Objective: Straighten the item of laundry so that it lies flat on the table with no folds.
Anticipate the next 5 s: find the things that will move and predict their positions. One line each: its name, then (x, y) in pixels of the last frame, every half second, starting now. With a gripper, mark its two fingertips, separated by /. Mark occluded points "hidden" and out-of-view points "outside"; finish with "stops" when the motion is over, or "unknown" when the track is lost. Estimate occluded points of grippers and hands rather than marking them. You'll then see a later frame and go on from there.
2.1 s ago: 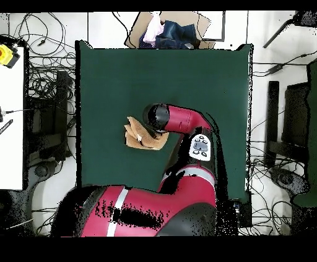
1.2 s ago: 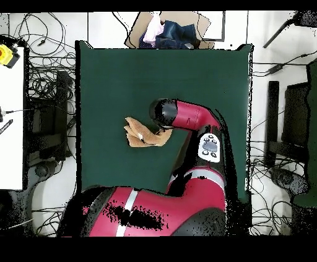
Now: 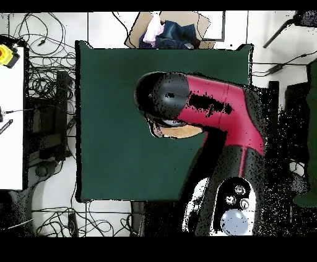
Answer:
tan towel: (174, 123) hidden (207, 96) stops
gripper: (186, 102)/(186, 102) (197, 84)/(201, 85) (194, 83)/(206, 85) (192, 86)/(203, 87) (183, 95)/(194, 95) (177, 103)/(187, 103) (175, 103)/(184, 103) (175, 99)/(184, 99) (174, 102)/(182, 102) stops

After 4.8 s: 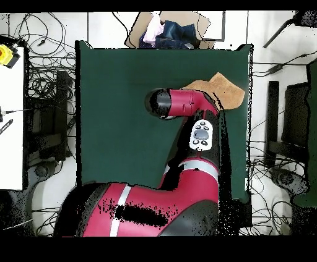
gripper: (173, 102)/(182, 102) (174, 102)/(183, 102) (178, 100)/(179, 100) (178, 99)/(178, 99) (175, 99)/(180, 99) (174, 99)/(182, 99) (173, 96)/(181, 97) (174, 87)/(178, 87) (176, 85)/(176, 85) (176, 83)/(176, 83) (171, 81)/(179, 81)

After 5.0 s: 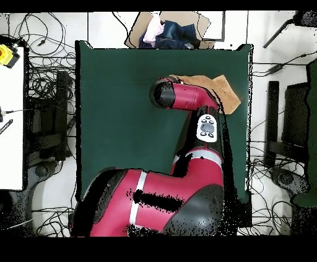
gripper: (171, 81)/(179, 81) (170, 82)/(179, 83) (167, 95)/(175, 96) (167, 116)/(176, 116) (174, 114)/(183, 115) (180, 111)/(189, 110) (185, 119)/(193, 117) (186, 120)/(195, 119) (185, 115)/(194, 113) (179, 103)/(188, 102) (167, 90)/(177, 91)

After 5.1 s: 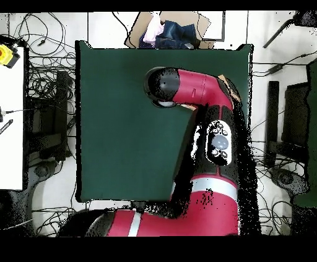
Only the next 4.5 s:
gripper: (167, 90)/(177, 91) (162, 80)/(173, 81) (146, 70)/(157, 70) (141, 77)/(151, 76) (147, 86)/(156, 85) (153, 88)/(162, 88) (167, 84)/(176, 84) (167, 82)/(176, 82) (166, 80)/(174, 79) (164, 77)/(173, 77)

